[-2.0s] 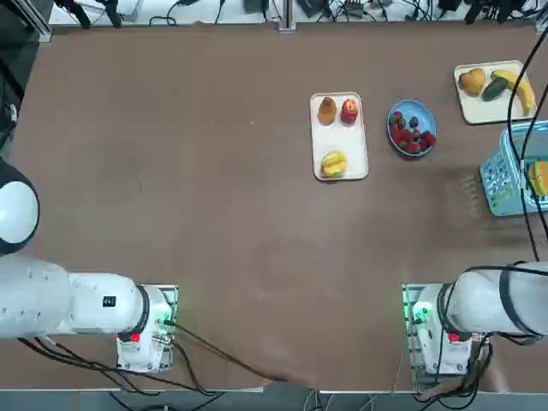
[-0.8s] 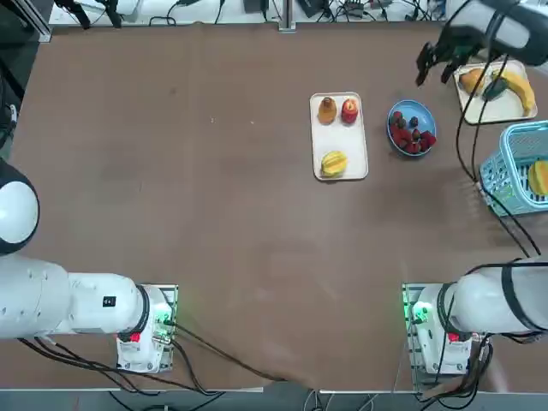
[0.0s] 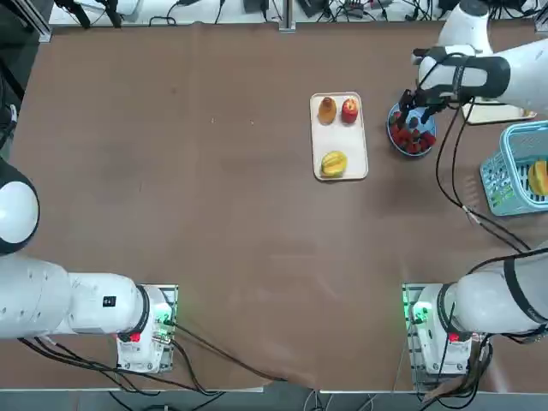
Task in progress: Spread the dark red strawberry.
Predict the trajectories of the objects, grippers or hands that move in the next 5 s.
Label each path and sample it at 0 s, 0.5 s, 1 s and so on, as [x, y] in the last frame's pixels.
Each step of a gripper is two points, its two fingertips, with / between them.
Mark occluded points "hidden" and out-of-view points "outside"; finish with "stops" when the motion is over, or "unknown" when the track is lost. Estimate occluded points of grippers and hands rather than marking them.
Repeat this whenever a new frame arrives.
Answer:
dark red strawberry: [407, 135] [407, 135] [407, 135] [407, 135] [407, 135] [407, 135] [407, 135] [407, 134] [409, 125] [414, 105] [411, 108]
right gripper: [399, 125]/[421, 123] [399, 131]/[417, 133] [400, 134]/[417, 136] [401, 136]/[416, 138] [401, 134]/[415, 137] [401, 134]/[415, 137] [401, 134]/[414, 137] [402, 133]/[413, 136] [404, 124]/[415, 127] [409, 104]/[420, 107] [406, 104]/[420, 107]

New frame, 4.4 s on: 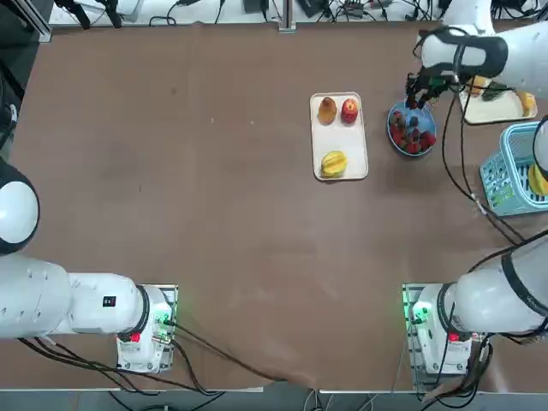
dark red strawberry: [414, 104] [412, 107] [409, 109] [406, 111] stops
right gripper: [409, 104]/[420, 107] [406, 104]/[420, 107] [404, 104]/[419, 106] [403, 106]/[421, 107] [409, 114]/[428, 112] [415, 122]/[435, 117] [423, 132]/[440, 123] [424, 138]/[438, 129] [424, 141]/[438, 131] stops

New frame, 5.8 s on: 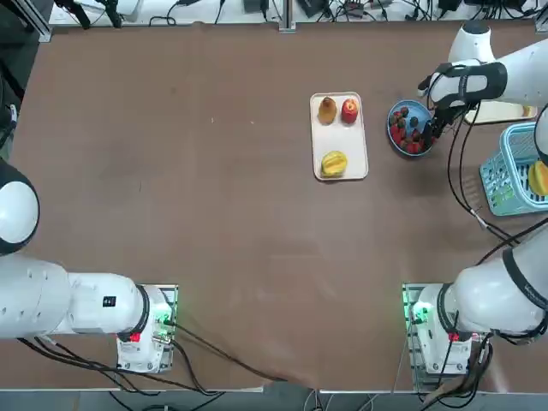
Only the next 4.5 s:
dark red strawberry: [431, 140] [430, 140] [431, 138] [433, 132] [436, 115] [426, 107] [419, 109] [417, 110] stops
right gripper: [426, 144]/[437, 136] [426, 144]/[435, 137] [428, 142]/[435, 136] [430, 137]/[437, 130] [433, 120]/[440, 113] [423, 113]/[430, 106] [416, 113]/[423, 106] [429, 91]/[442, 85] [447, 61]/[468, 57] [465, 31]/[494, 30]

